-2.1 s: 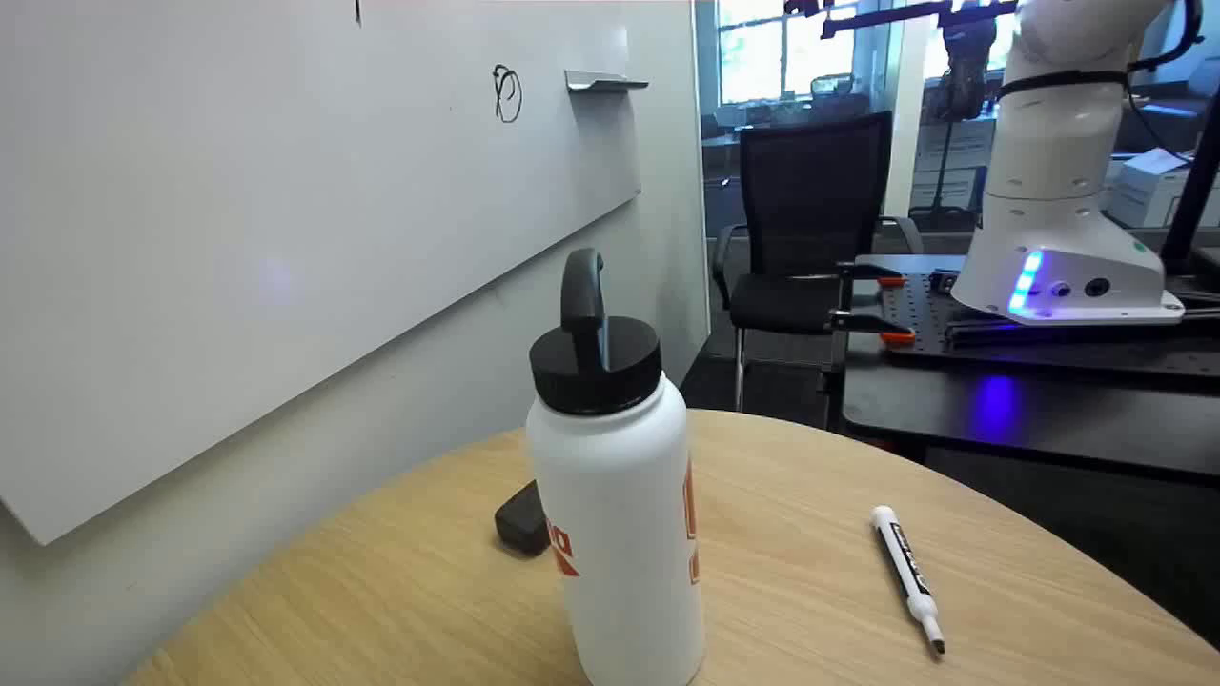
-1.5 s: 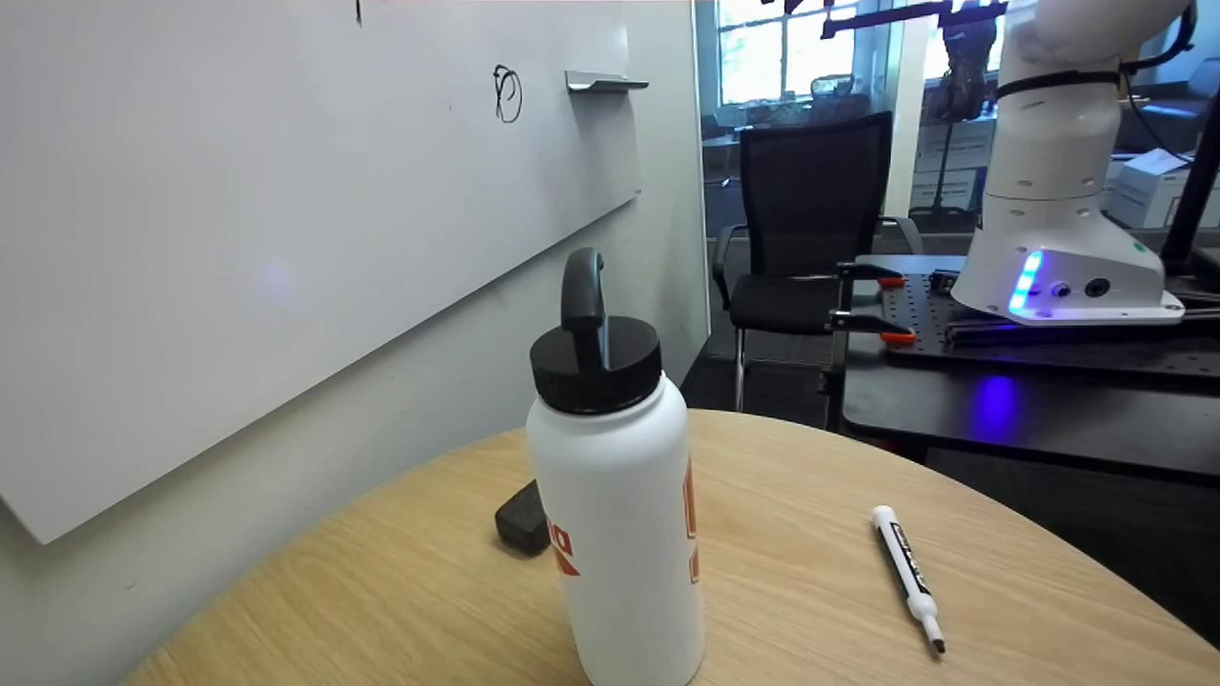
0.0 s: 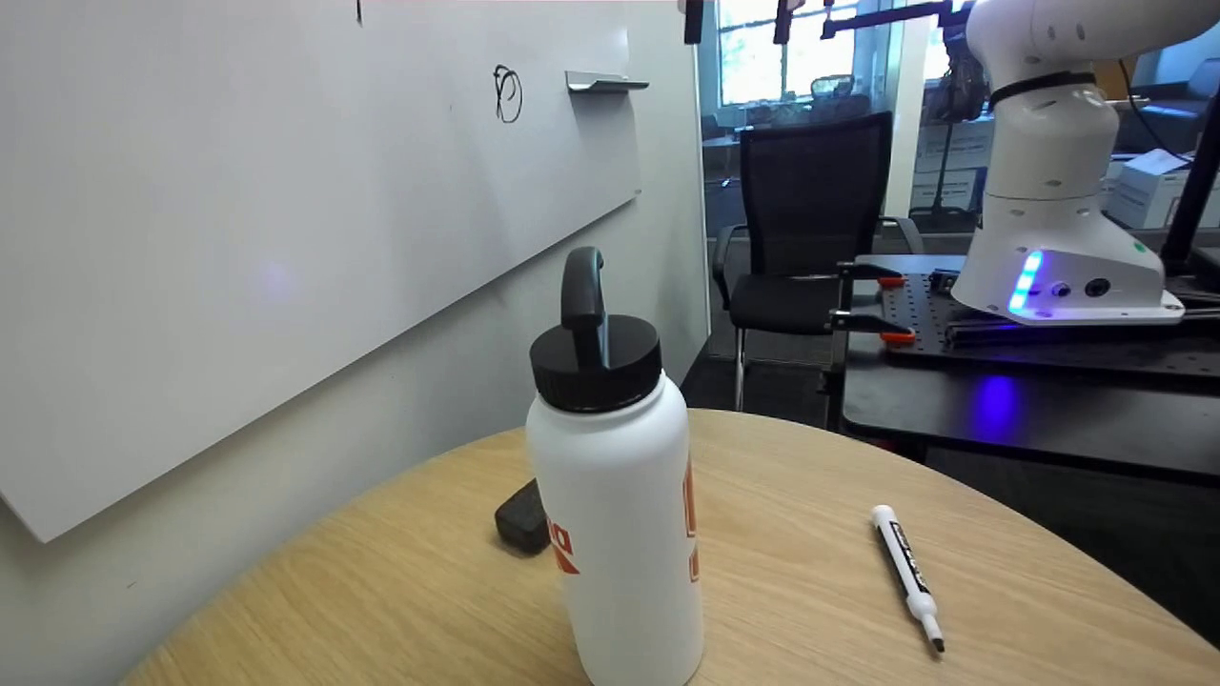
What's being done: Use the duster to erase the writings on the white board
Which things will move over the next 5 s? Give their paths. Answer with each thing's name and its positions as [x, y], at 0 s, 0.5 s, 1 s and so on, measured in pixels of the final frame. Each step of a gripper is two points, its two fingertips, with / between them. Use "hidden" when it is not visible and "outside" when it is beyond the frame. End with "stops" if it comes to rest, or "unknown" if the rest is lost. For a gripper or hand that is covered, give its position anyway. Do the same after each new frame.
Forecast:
gripper: [692, 45]/[775, 46] [655, 189]/[760, 184] [640, 198]/[746, 191] [608, 275]/[702, 289] [564, 346]/[652, 365] [528, 392]/[609, 412] [524, 421]/[600, 442] [525, 431]/[594, 454] [530, 448]/[597, 471] [532, 454]/[596, 478] [536, 461]/[599, 485]

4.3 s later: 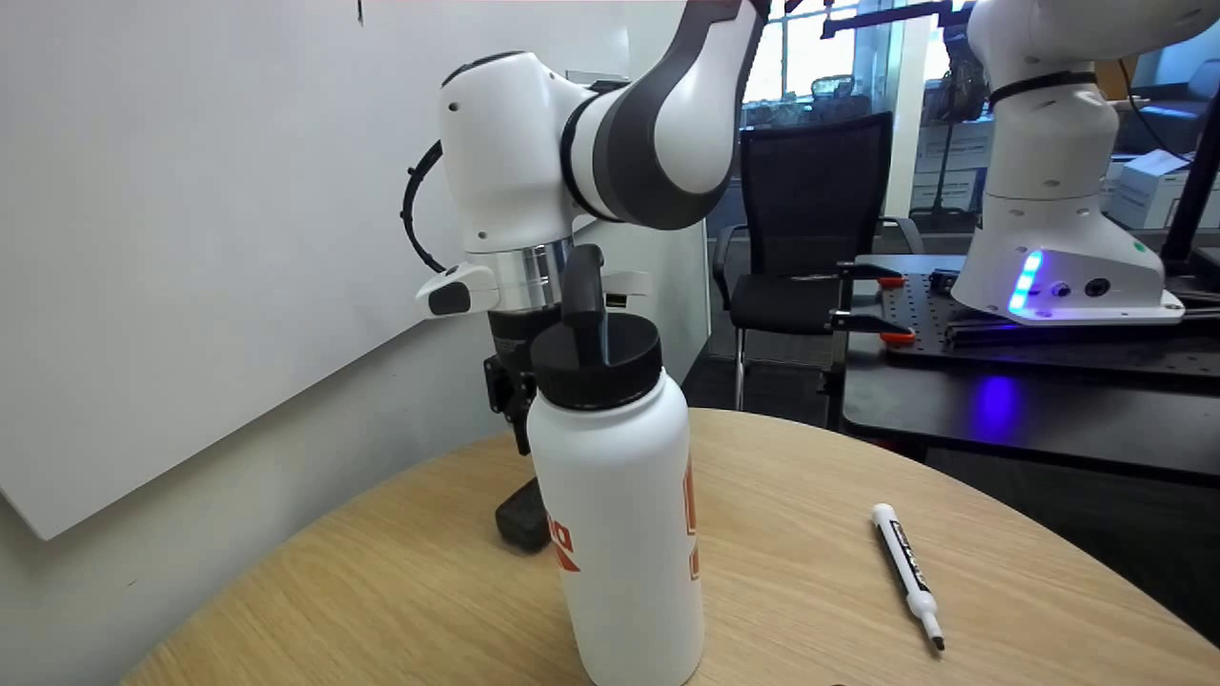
black whiteboard duster: [564, 492] [564, 492] [563, 492] [562, 489] [555, 450] [570, 379] [585, 309] [545, 228] [574, 154] [588, 124] [574, 89]
gripper: [531, 451]/[596, 475] [535, 459]/[598, 483] [539, 467]/[593, 488] [547, 475]/[582, 489] [540, 434]/[574, 449] [573, 302]/[600, 320] [581, 296]/[608, 314] [549, 219]/[559, 235] [584, 150]/[581, 159] [600, 119]/[591, 125] [582, 94]/[568, 91]

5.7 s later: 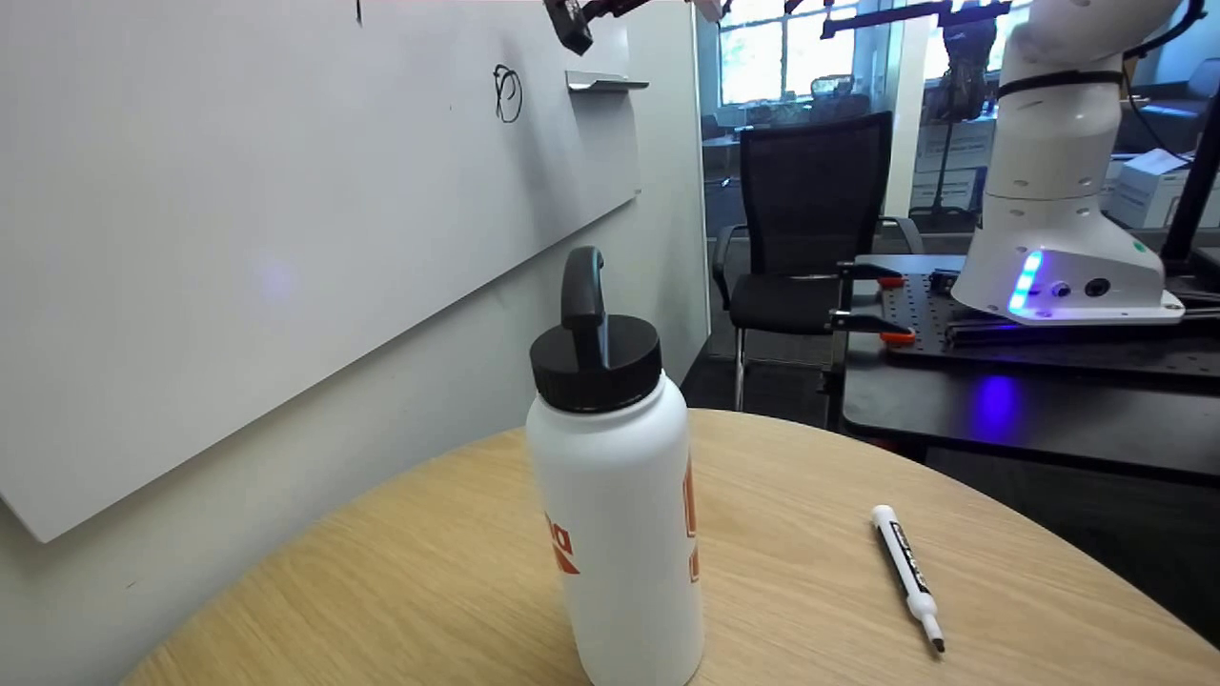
black whiteboard duster: [562, 11] [567, 2] [561, 0] [559, 18] [559, 43] [559, 56] [559, 60] [559, 42] [554, 22] [541, 6] [532, 0]
gripper: [578, 16]/outside outside outside outside [574, 49]/[550, 17] [569, 69]/[547, 36] [571, 72]/[552, 41] [569, 60]/[558, 34] [557, 22]/outside outside outside

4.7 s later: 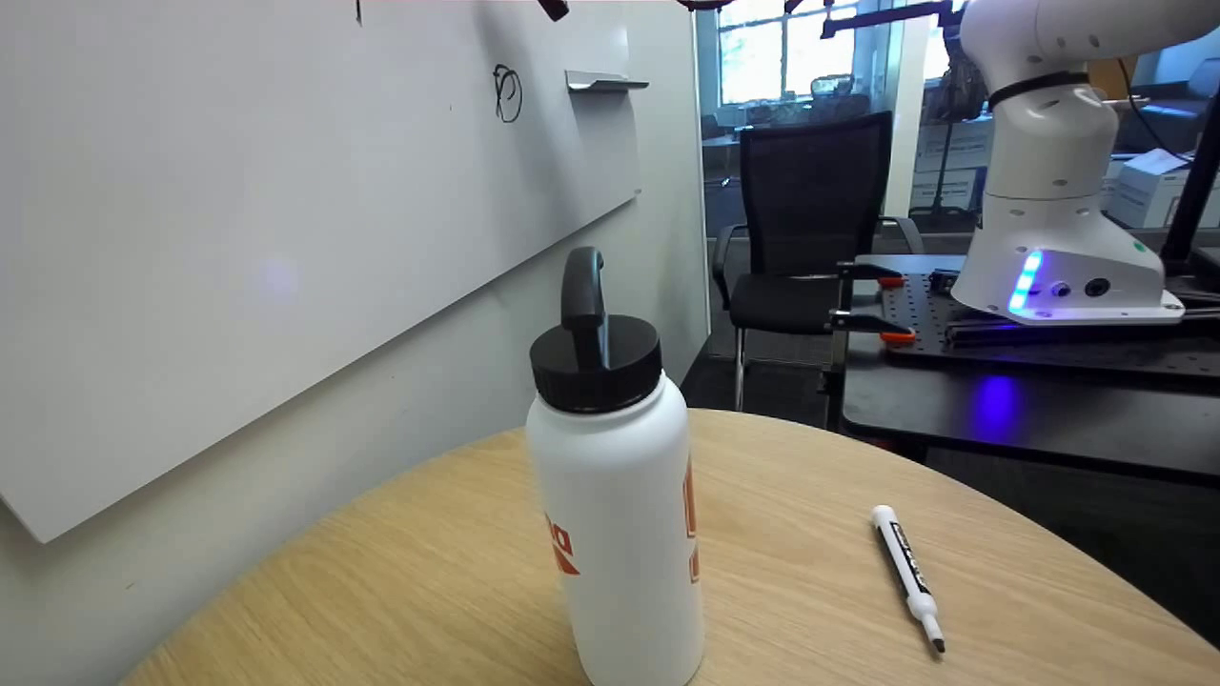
black whiteboard duster: [536, 0] [530, 0] [521, 4] [507, 4] [501, 9] [503, 23] [505, 36] [507, 70] [508, 116] [520, 114] [521, 57]
gripper: outside outside outside [502, 0]/outside outside [498, 7]/outside [506, 33]/[508, 15] [508, 72]/[509, 55] [507, 141]/[507, 124] [523, 126]/[526, 110] [527, 45]/[534, 32]

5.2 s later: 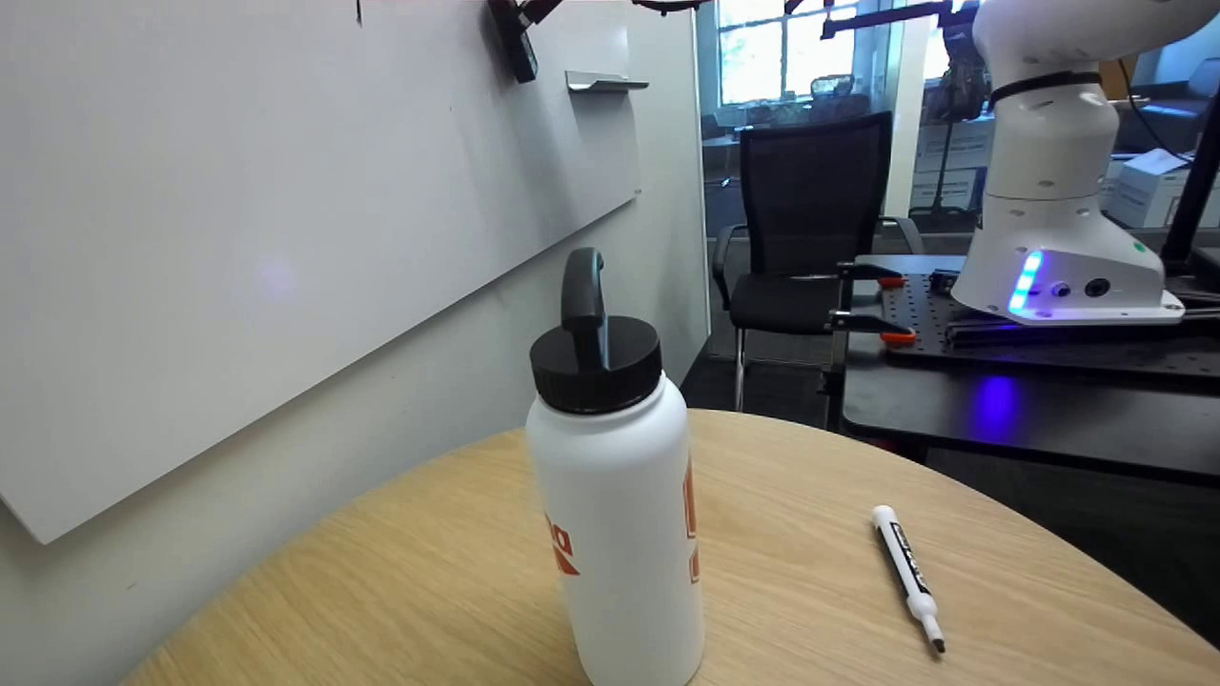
black whiteboard duster: [513, 34] [534, 47] [551, 45] [565, 99] [557, 187] [533, 219] [557, 315] [568, 409] [572, 455] [574, 488] [574, 488]
gripper: [511, 30]/[516, 18] [540, 43]/[528, 35] [559, 32]/[538, 27] [581, 94]/[549, 89] [577, 189]/[535, 183] [551, 222]/[509, 217] [580, 319]/[542, 314] [584, 419]/[549, 411] [582, 446]/[552, 434] [574, 424]/[525, 398] [568, 295]/[526, 271]

